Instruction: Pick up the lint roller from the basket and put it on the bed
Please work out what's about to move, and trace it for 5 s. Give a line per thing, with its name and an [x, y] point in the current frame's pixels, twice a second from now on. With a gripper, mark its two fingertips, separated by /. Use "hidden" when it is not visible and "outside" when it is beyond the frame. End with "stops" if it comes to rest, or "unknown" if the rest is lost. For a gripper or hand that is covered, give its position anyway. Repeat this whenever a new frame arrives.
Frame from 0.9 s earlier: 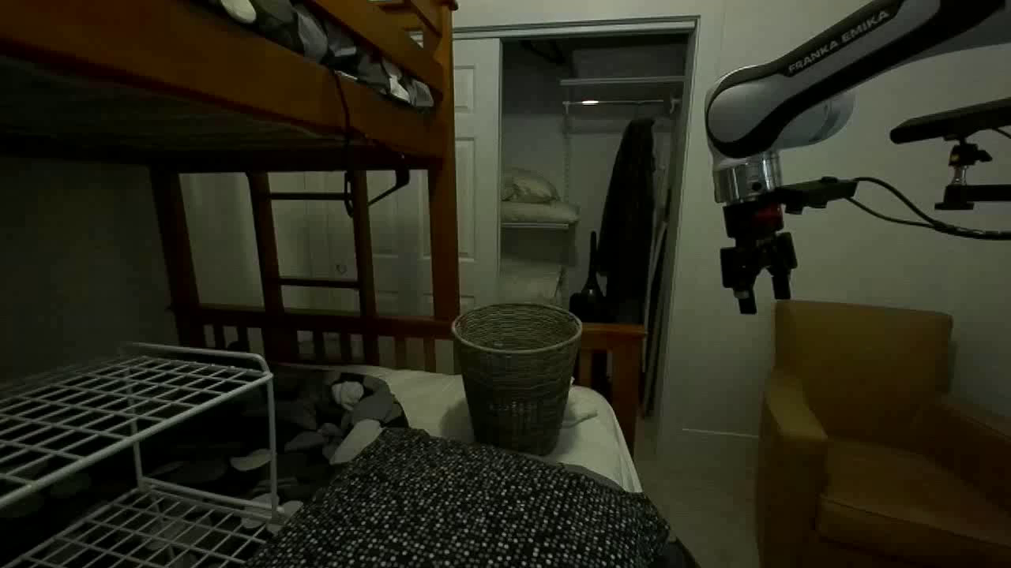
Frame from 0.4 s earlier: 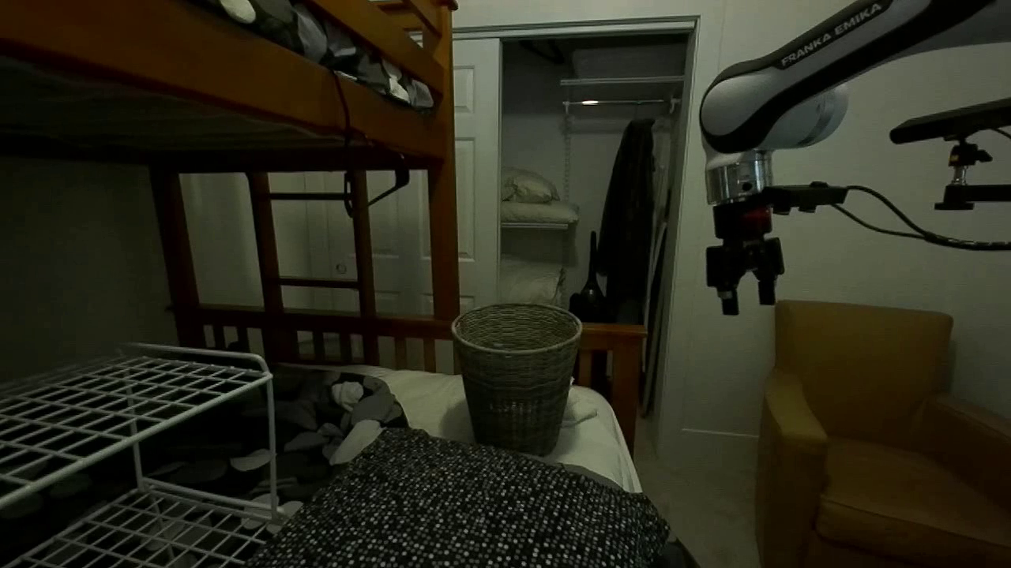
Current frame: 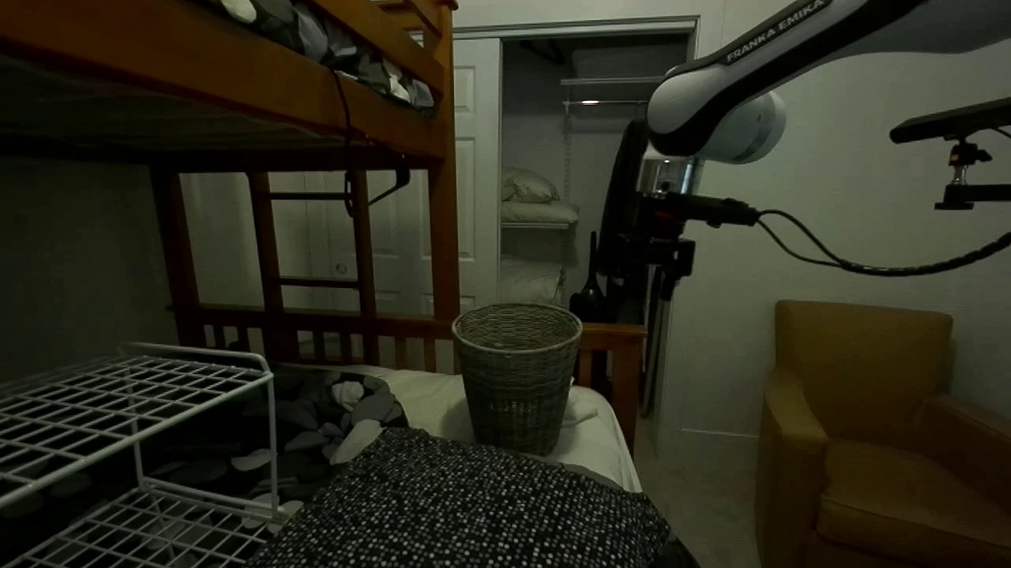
gripper: [663, 300]/[621, 301] [603, 296]/[571, 295] [592, 289]/[563, 289] [518, 321]/[498, 331] [518, 327]/[509, 342] [508, 328]/[498, 345] [517, 330]/[504, 348] [519, 327]/[505, 345] [500, 345]/[488, 358] [503, 352]/[497, 359] [497, 353]/[493, 358]

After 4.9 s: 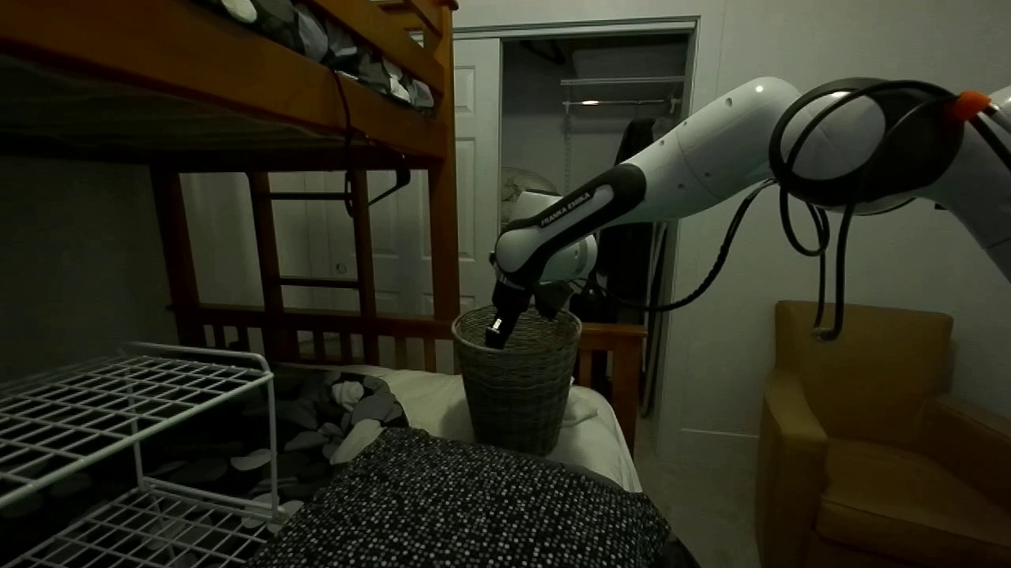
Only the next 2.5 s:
lint roller with teal handle: hidden hidden [493, 227] [471, 211] [456, 204] [453, 207]
gripper: [497, 354]/[493, 360] [514, 289]/[511, 294] [505, 180]/[503, 183] [474, 162]/[473, 163] [443, 141]/[445, 139] [435, 146]/[437, 144]

